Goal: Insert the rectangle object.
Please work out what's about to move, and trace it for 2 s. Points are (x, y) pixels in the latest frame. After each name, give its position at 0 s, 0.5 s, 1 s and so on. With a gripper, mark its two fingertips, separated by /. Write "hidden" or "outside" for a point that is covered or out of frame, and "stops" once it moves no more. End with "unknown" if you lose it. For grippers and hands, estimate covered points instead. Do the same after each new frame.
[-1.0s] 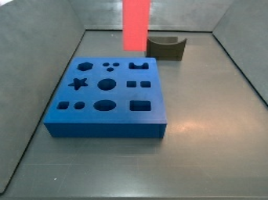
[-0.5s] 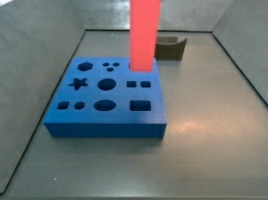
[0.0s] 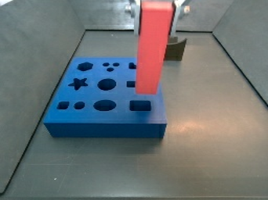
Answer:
red rectangular peg: (152, 49) (149, 65) (146, 71) (141, 80) (140, 91)
gripper: (166, 33)/(140, 32) (163, 50)/(138, 49) (160, 56)/(135, 55) (152, 67)/(130, 67) (150, 81)/(129, 80)

